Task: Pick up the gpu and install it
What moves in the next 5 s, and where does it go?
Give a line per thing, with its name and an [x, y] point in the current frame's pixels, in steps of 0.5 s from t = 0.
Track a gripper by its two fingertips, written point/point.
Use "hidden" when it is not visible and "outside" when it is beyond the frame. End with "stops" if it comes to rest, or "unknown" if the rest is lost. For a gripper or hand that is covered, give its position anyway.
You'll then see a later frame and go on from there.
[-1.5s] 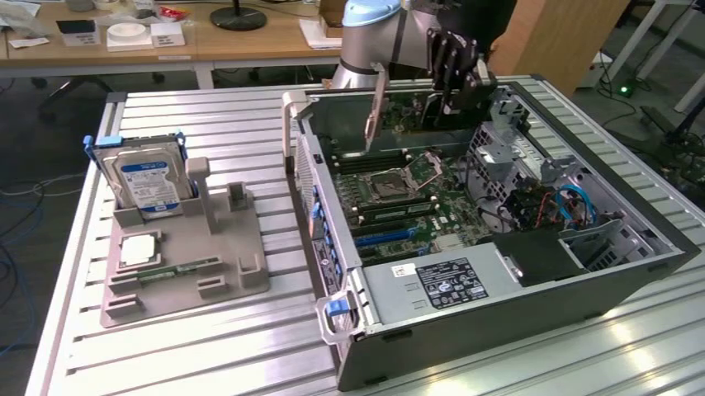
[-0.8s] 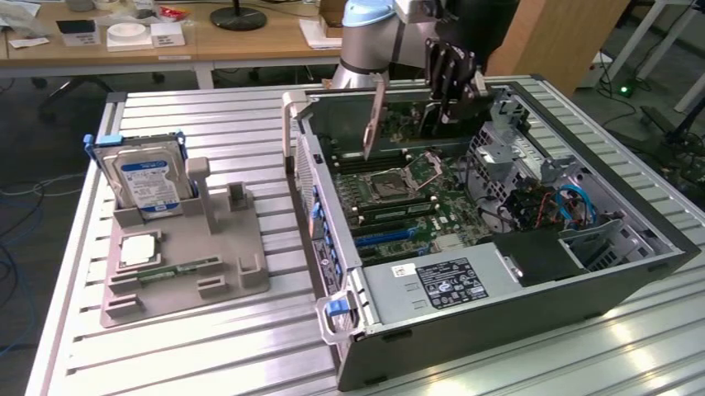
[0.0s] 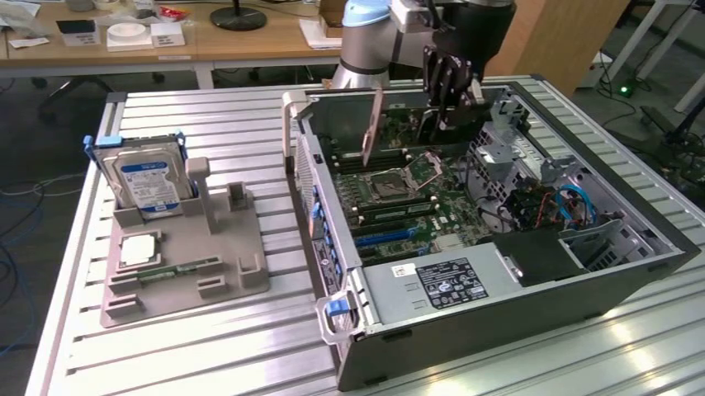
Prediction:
graphics card with metal bracket: [424, 123] [421, 128] [419, 132] [417, 135] [415, 139] [413, 142] [411, 145] [409, 148] [407, 151] [406, 155] [404, 159]
gripper: [431, 130]/[436, 139] [429, 135]/[435, 144] [427, 139]/[432, 148] [425, 141]/[430, 150] [421, 145]/[426, 154] [419, 148]/[424, 157] [418, 152]/[423, 161] [416, 155]/[420, 164] [414, 157]/[419, 166] [415, 160]/[420, 169] [411, 164]/[415, 174]

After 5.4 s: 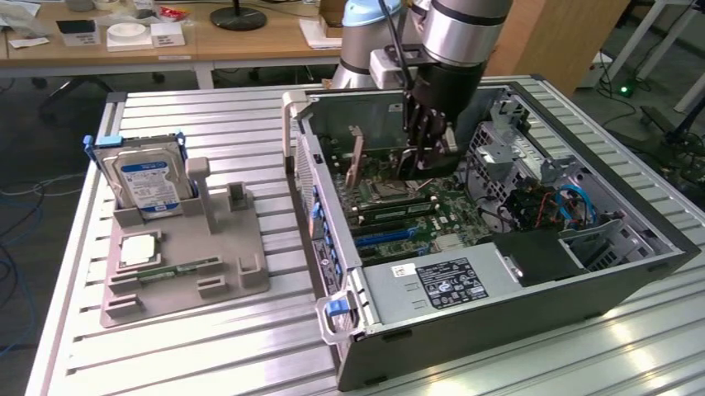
graphics card with metal bracket: [403, 162] [402, 165] [402, 168] [401, 172] [400, 176] [399, 180] [398, 184] [397, 188] [396, 192] [395, 196] [394, 199]
gripper: [411, 167]/[416, 176] [409, 169]/[414, 179] [409, 172]/[413, 181] [410, 176]/[415, 186] [411, 181]/[416, 190] [409, 185]/[413, 194] [406, 188]/[410, 198] [406, 192]/[410, 202] [405, 195]/[409, 205] [403, 199]/[407, 209] [403, 204]/[407, 214]

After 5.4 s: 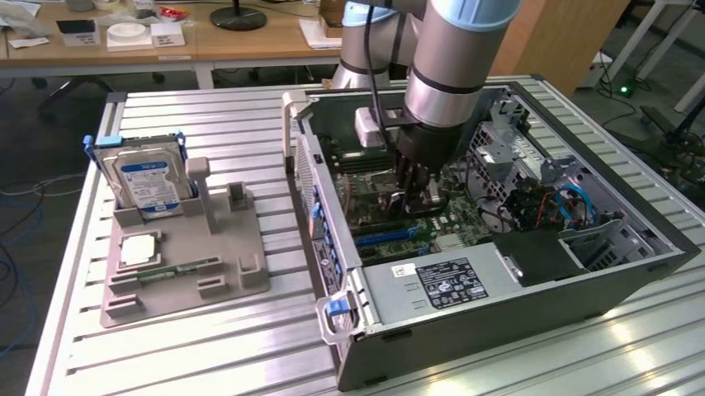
graphics card with metal bracket: [393, 202] [392, 205] [391, 207] [390, 210] [389, 212] [387, 215] [385, 217] stops
gripper: [401, 207]/[405, 217] [399, 211]/[403, 220] [399, 212]/[403, 221] [399, 213]/[403, 223] [397, 216]/[401, 225] [395, 219]/[398, 229] stops

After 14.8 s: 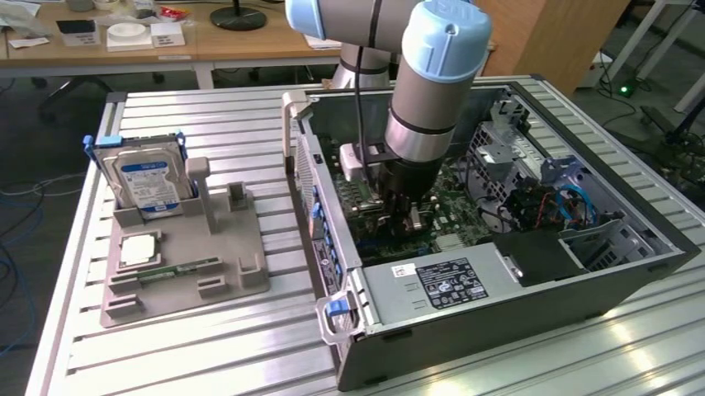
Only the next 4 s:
gripper: [387, 230]/[391, 240] [387, 230]/[391, 240] [387, 230]/[391, 240] [387, 228]/[392, 241] [389, 220]/[394, 233] [392, 210]/[397, 224] [394, 204]/[399, 217] [396, 209]/[397, 212] [396, 210]/[397, 210]

